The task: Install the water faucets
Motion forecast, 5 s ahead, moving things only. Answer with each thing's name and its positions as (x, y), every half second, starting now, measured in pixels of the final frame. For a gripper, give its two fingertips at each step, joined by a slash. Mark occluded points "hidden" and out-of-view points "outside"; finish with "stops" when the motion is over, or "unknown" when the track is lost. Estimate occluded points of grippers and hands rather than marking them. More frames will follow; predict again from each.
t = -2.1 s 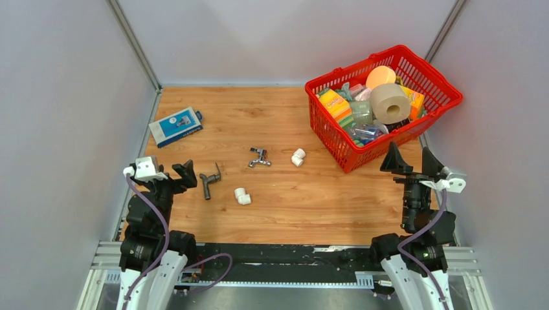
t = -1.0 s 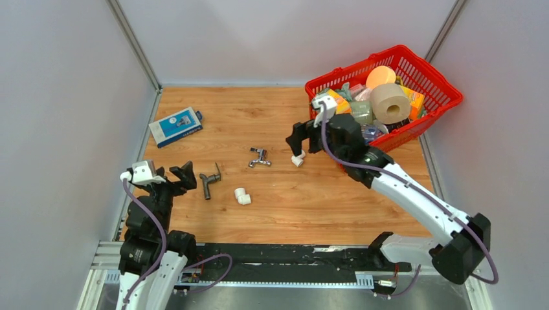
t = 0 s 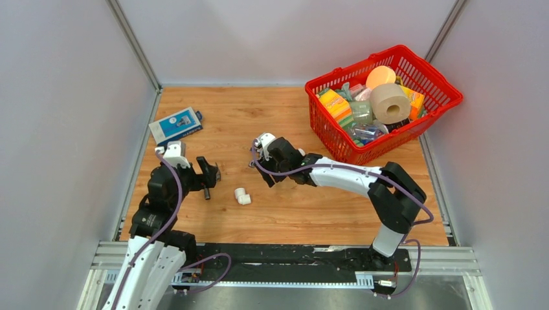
chrome faucet: (259, 158) (259, 158) (260, 158) (261, 158) (258, 156) (254, 160) (252, 163) (252, 163) (249, 163) (238, 163) (209, 157)
robot's left gripper: (193, 169)/(217, 167) (196, 171)/(219, 169) (200, 172)/(223, 171) (207, 172)/(228, 172) (230, 161)/(244, 161) (243, 163)/(251, 163) (253, 169)/(255, 169) (255, 170)/(259, 170) (257, 171)/(259, 171) (242, 167)/(246, 167) (206, 158)/(212, 159)
robot's right gripper: (265, 178)/(277, 167) (266, 172)/(274, 163) (263, 168)/(269, 161) (270, 171)/(271, 170) (264, 168)/(265, 166) (260, 175)/(261, 171) (259, 177)/(260, 174) (259, 177)/(260, 174) (258, 177)/(260, 174) (258, 182)/(269, 159) (286, 156)/(307, 145)

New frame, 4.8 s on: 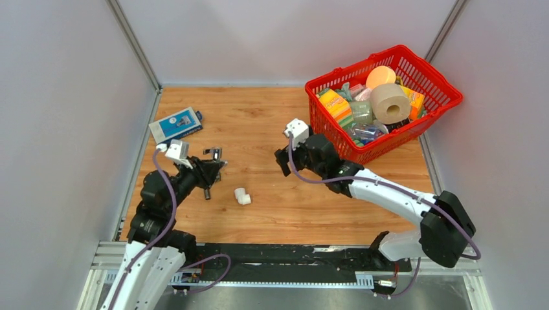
chrome faucet: (215, 158) (197, 156) (190, 158) (190, 158) (190, 158) (190, 158) (190, 158) (190, 158) (193, 158) (211, 153) (233, 142)
white plastic elbow fitting: hidden hidden hidden hidden (277, 188) (277, 189) hidden hidden hidden (280, 158) (287, 150)
robot's left gripper: (217, 160)/(222, 161) (198, 159)/(204, 160) (190, 160)/(197, 160) (191, 160)/(197, 161) (191, 161)/(198, 161) (191, 161)/(198, 161) (191, 161)/(198, 161) (191, 161)/(198, 161) (193, 161)/(199, 161) (210, 156)/(216, 157) (238, 144)/(242, 146)
robot's right gripper: (277, 160)/(297, 144) (290, 160)/(307, 155) (285, 167)/(294, 163) (278, 198)/(295, 182) (268, 194)/(290, 182) (279, 191)/(300, 179) (278, 191)/(295, 176) (275, 190)/(288, 178) (277, 187)/(285, 180) (280, 170)/(288, 161) (284, 157)/(292, 145)

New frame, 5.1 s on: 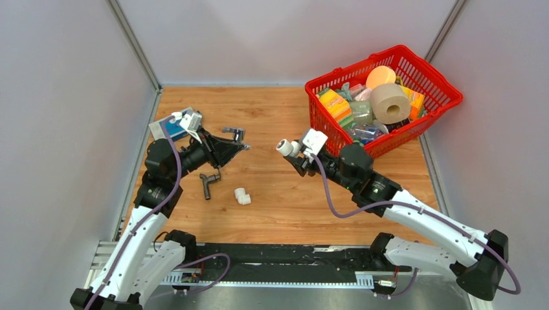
chrome faucet: (236, 140) (246, 141) (253, 143) (256, 144) (259, 146) (259, 147) (259, 149) (259, 150) (259, 151) (262, 155) (262, 159)
white plastic elbow fitting: (288, 148) (278, 153) (276, 153) (280, 153) (280, 157) (280, 158) (278, 160) (278, 161) (277, 162) (278, 165) (278, 167)
robot's left gripper: (239, 142)/(243, 144) (250, 143)/(253, 146) (258, 146)/(260, 149) (260, 147)/(263, 150) (263, 150)/(266, 152) (264, 152)/(266, 153) (263, 155)/(266, 155) (264, 156)/(267, 157) (264, 156)/(267, 159) (266, 159)/(268, 164) (267, 161)/(269, 167)
robot's right gripper: (284, 156)/(292, 144) (276, 159)/(280, 146) (273, 157)/(279, 145) (276, 156)/(283, 145) (277, 159)/(284, 148) (278, 160)/(285, 151) (278, 162)/(284, 153) (278, 164)/(283, 154) (277, 165)/(281, 154) (277, 170)/(281, 157) (276, 173)/(280, 160)

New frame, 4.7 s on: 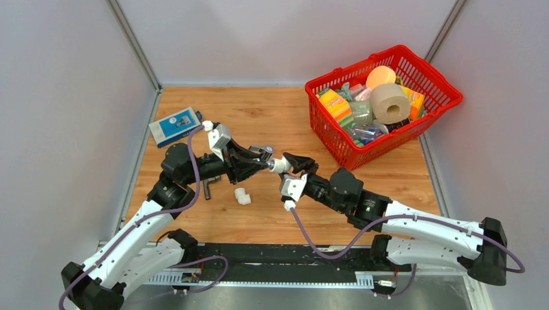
chrome faucet: (262, 157) (262, 160) (261, 161) (261, 165) (262, 170) (260, 160) (255, 148) (254, 145) (256, 145) (258, 145) (255, 134)
white plastic elbow fitting: (279, 165) (278, 169) (277, 170) (277, 172) (277, 174) (275, 168) (271, 160) (273, 157) (274, 157) (273, 156) (269, 146)
robot's left gripper: (267, 160)/(269, 165) (267, 161)/(269, 168) (265, 161)/(267, 168) (266, 164)/(267, 172) (268, 170)/(267, 179) (265, 159)/(266, 166) (257, 147)/(260, 149) (258, 146)/(260, 148) (262, 146)/(264, 148) (262, 147)/(264, 153) (265, 134)/(266, 141)
robot's right gripper: (276, 171)/(281, 158) (276, 175)/(280, 161) (273, 178)/(276, 163) (274, 183)/(274, 168) (275, 188)/(271, 175) (274, 180)/(273, 149) (277, 176)/(284, 145) (271, 169)/(278, 141) (267, 164)/(269, 153) (267, 164)/(265, 154) (266, 149)/(267, 131)

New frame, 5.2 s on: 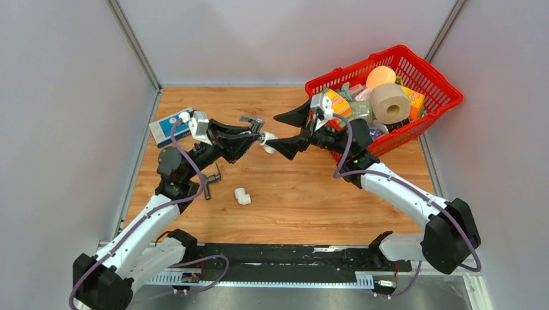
chrome faucet: (254, 128) (236, 126) (239, 128) (240, 130) (241, 132) (243, 133) (244, 134) (244, 138) (248, 151) (246, 149) (243, 146)
white plastic elbow fitting: (268, 141) (254, 139) (260, 143) (261, 146) (261, 148) (263, 150) (263, 151) (262, 152) (263, 159) stops
robot's left gripper: (256, 128)/(259, 133) (240, 128)/(244, 128) (243, 130)/(247, 130) (245, 134)/(248, 133) (244, 135)/(247, 134) (248, 138)/(251, 137) (250, 137)/(252, 137) (247, 138)/(250, 141) (252, 152)/(254, 158) (249, 151)/(253, 155) (244, 148)/(247, 147)
robot's right gripper: (266, 140)/(274, 117) (257, 144)/(267, 116) (264, 161)/(275, 132) (266, 163)/(279, 134) (267, 167)/(281, 138) (258, 171)/(267, 147) (257, 158)/(264, 144) (254, 160)/(259, 144) (259, 164)/(259, 151) (269, 154)/(277, 130) (255, 178)/(262, 153)

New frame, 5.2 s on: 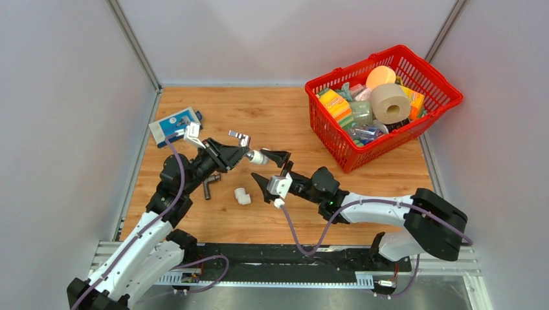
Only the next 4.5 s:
chrome faucet: (242, 145) (245, 145) (248, 144) (241, 142) (229, 138) (228, 136) (226, 135) (225, 134) (225, 133) (237, 137)
white plastic elbow fitting: (258, 158) (259, 158) (261, 157) (255, 154) (246, 151) (249, 148) (249, 146) (249, 145) (248, 146) (254, 150)
robot's left gripper: (245, 148)/(248, 147) (247, 146)/(250, 147) (252, 144)/(255, 148) (239, 140)/(244, 144) (230, 142)/(234, 141) (232, 139)/(235, 137) (231, 136)/(233, 134) (232, 136)/(233, 134) (231, 137)/(233, 135) (240, 135)/(244, 137)
robot's right gripper: (252, 172)/(260, 150) (253, 161)/(257, 151) (255, 164)/(258, 153) (257, 164)/(263, 143) (263, 165)/(273, 137) (254, 168)/(264, 143) (248, 168)/(256, 146) (244, 159)/(252, 140) (244, 150)/(249, 139) (251, 155)/(255, 141)

